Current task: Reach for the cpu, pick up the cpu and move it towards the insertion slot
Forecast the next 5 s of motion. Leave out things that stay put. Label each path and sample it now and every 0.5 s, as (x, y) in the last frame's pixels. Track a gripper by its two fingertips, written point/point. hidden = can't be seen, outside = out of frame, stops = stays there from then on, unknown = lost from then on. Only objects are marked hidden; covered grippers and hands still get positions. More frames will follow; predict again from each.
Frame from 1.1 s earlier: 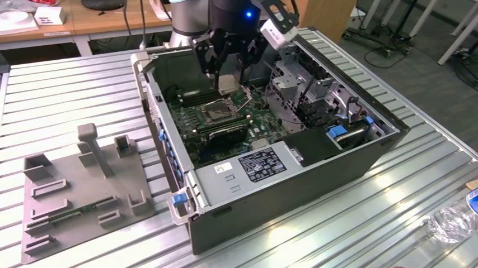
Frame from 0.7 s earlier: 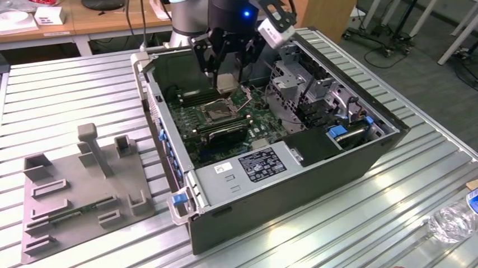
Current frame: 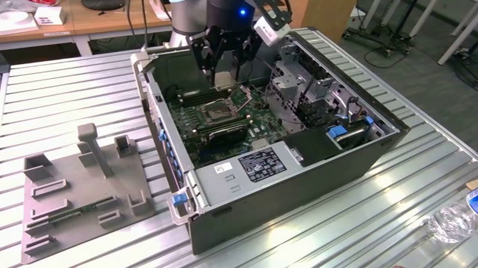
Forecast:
gripper: (233, 86)/(213, 91) (232, 85)/(213, 90) (232, 85)/(213, 90) (231, 84)/(212, 89) (229, 81)/(210, 86) (227, 80)/(208, 85) stops

